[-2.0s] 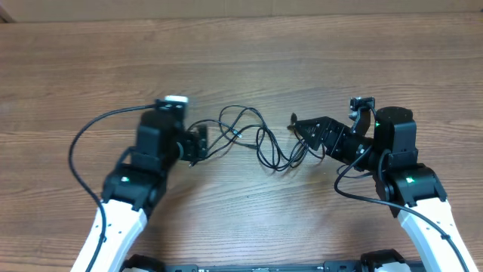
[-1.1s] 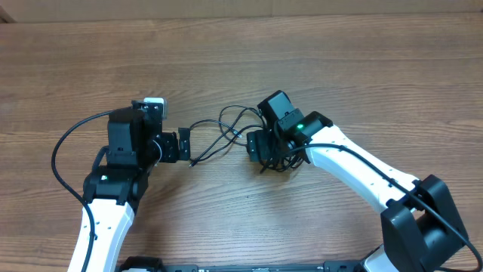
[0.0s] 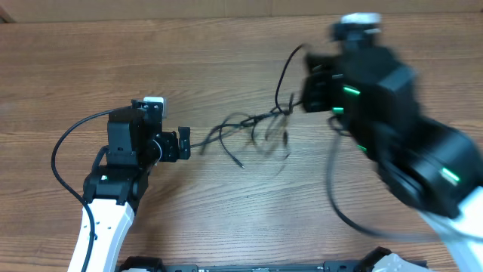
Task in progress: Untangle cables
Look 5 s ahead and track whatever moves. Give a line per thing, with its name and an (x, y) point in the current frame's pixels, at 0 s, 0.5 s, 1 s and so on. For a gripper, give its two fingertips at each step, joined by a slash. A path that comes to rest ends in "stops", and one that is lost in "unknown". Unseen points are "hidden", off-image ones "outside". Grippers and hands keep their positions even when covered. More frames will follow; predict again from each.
black cable: (288, 100) (381, 100) (410, 127) (404, 149) (380, 109) (359, 105) (407, 128) (456, 152) (468, 162) (466, 163) hidden
black cable: (251, 130) (308, 160) (321, 170) stops
black USB cable: (248, 136) (303, 156) (314, 163) stops
robot's right gripper: (320, 54)/(320, 54) outside outside outside outside outside outside outside outside outside (363, 114)/(402, 130)

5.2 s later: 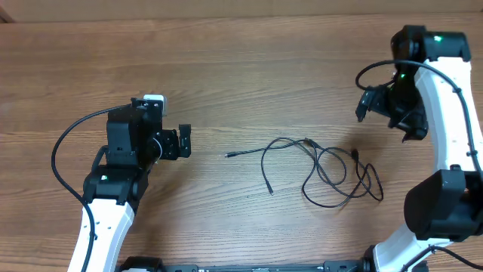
black cable: (323, 171) (318, 169) (312, 168) (325, 119) (343, 59) (385, 81) (428, 103) (436, 107) stops
robot's right gripper: (363, 125)/(404, 141) (334, 172)/(369, 188) (330, 178)/(344, 186) (333, 123)/(333, 123) outside outside (479, 82)/outside (445, 80)/(477, 106) (329, 90)/(365, 97) (307, 158)/(346, 155) (291, 174)/(322, 171)

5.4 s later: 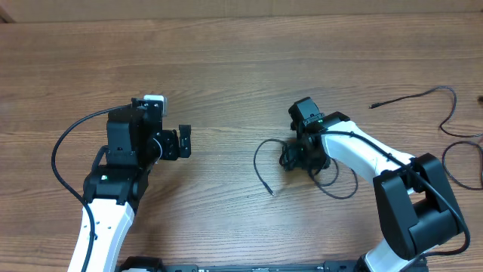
black USB cable: (308, 167) (315, 165) (327, 163) (331, 162) (330, 159) (357, 148) (411, 149) (434, 158) stops
robot's right gripper: (288, 165)/(309, 164) (331, 141)/(350, 148) (357, 139)/(386, 156) (311, 160)/(341, 152) (329, 163)/(331, 162) (353, 138)/(353, 138) (443, 162)/(443, 163) (440, 136)/(458, 157) (339, 117)/(376, 123) (320, 122)/(354, 124) (320, 121)/(354, 124)

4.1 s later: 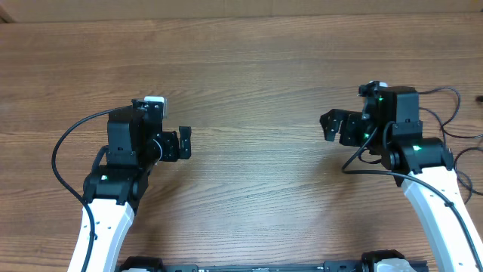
robot's left gripper: (151, 127)/(189, 129) (151, 127)/(189, 129) (146, 129)/(184, 131) (147, 135)/(185, 136) (145, 141)/(184, 144) (141, 142)/(182, 148) (132, 143)/(176, 149) (134, 158)/(175, 159) (132, 160)/(172, 160) (128, 161)/(168, 159) (128, 161)/(168, 159)

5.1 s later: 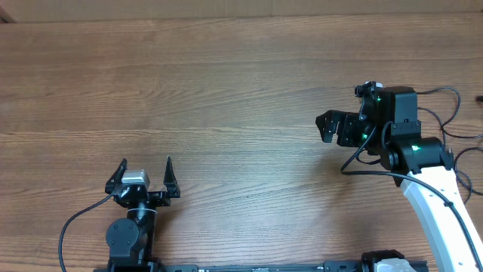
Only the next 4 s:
robot's right gripper: (320, 121)/(354, 124) (330, 107)/(367, 110) (337, 118)/(375, 116) (339, 140)/(376, 136) (340, 154)/(377, 151) (338, 155)/(378, 150) stops

